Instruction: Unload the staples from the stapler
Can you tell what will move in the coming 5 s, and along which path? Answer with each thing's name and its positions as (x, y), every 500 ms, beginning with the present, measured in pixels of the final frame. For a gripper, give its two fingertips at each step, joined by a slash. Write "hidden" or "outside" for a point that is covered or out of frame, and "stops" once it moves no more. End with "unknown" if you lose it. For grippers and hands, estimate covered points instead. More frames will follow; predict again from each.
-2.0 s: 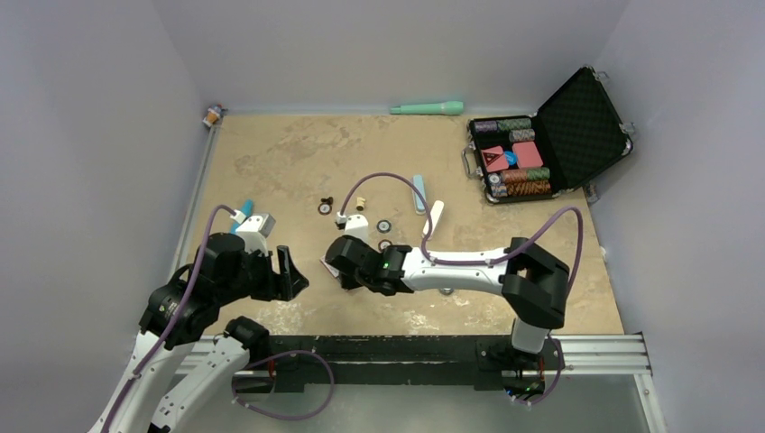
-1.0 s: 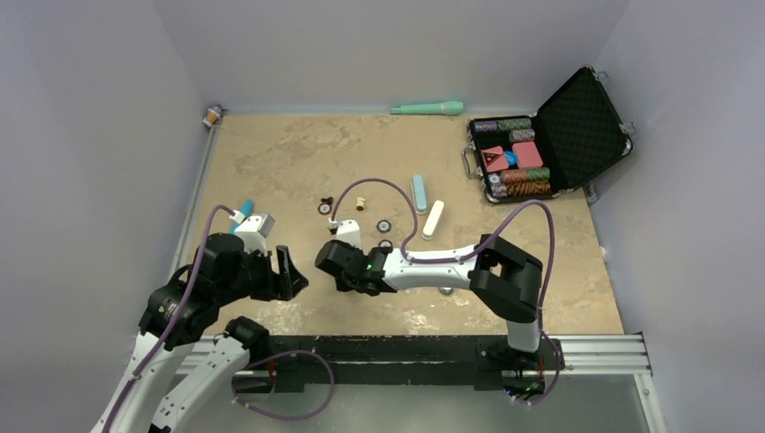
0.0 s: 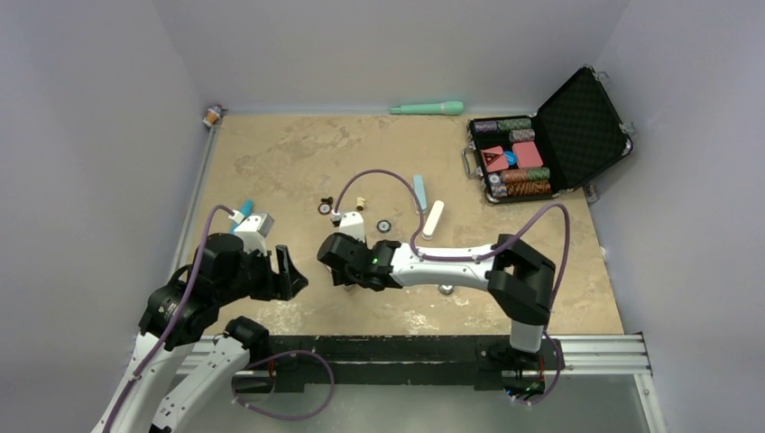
robot's left gripper: (282, 278)/(306, 280) (286, 277)/(311, 278) (312, 261)/(334, 257) (319, 254)/(333, 250) (326, 258)/(337, 254) (321, 278)/(331, 272) (302, 259)/(317, 251) (291, 279)/(294, 277) (301, 282)/(301, 282) (316, 282)/(316, 282) (320, 280)/(320, 280)
robot's right gripper: (337, 272)/(352, 268) (341, 290)/(363, 284) (351, 322)/(380, 316) (367, 353)/(396, 348) (366, 356)/(396, 352) (367, 354)/(396, 350) (375, 328)/(393, 328) (387, 271)/(387, 271) (382, 271)/(382, 271) (377, 273)/(377, 273) (372, 273)/(372, 273)

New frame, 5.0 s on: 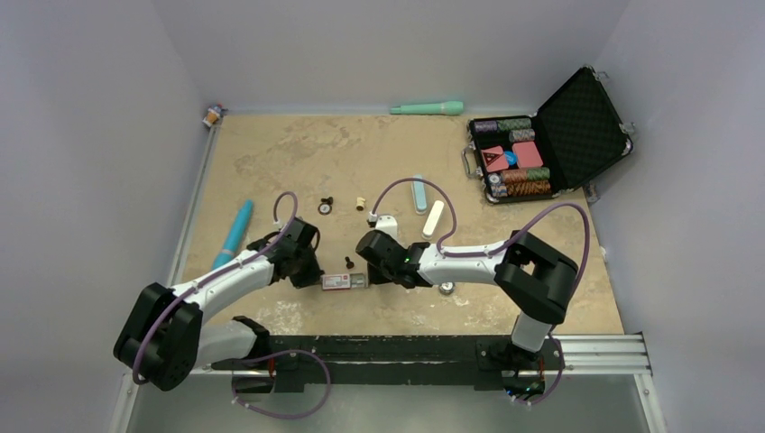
robot's right gripper: (372, 273)/(372, 273) (370, 276)/(370, 276) (366, 280)/(366, 280) (363, 280)/(363, 280) (363, 284)/(363, 284) stops

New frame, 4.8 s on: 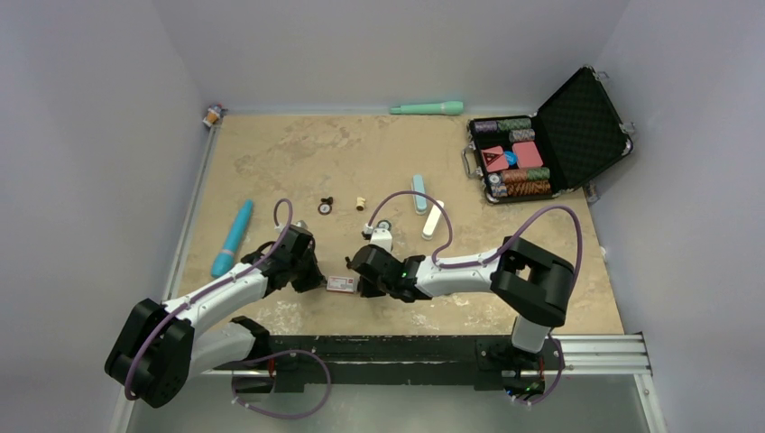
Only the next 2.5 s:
robot's left gripper: (325, 283)/(325, 283) (325, 283)/(325, 283) (321, 289)/(321, 289) (289, 265)/(314, 257) (265, 266)/(297, 264) (272, 264)/(302, 268)
robot's right gripper: (361, 286)/(361, 286) (357, 285)/(357, 285) (365, 285)/(365, 285) (370, 259)/(393, 257) (404, 250)/(431, 245) (474, 245)/(488, 239)

